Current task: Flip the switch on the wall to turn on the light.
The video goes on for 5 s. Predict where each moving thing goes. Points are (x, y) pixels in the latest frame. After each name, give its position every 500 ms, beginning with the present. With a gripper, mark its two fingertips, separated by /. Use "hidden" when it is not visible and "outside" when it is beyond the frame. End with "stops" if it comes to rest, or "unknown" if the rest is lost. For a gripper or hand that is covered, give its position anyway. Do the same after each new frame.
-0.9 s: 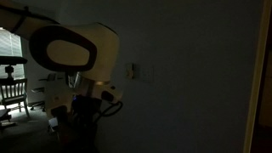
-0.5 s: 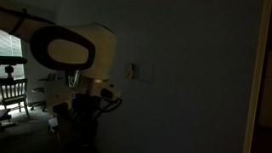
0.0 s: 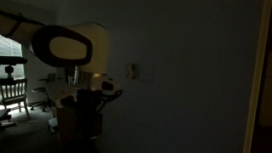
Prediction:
gripper: (91, 144)/(80, 129) (105, 130)/(90, 122) (113, 118)/(95, 115) (118, 113)/(100, 113) (127, 104)/(110, 110) (128, 103)/(111, 109) (132, 96)/(117, 104) (131, 88)/(119, 97) (133, 87)/(122, 97) (139, 82)/(131, 93) (144, 81)/(137, 92)

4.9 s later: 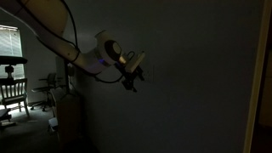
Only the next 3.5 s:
gripper: (142, 81)/(136, 91) (146, 80)/(141, 91) (146, 78)/(141, 89) (146, 78)/(142, 89) (146, 74)/(143, 85) (146, 73)/(143, 84) (141, 58)/(138, 68) (138, 52)/(134, 63)

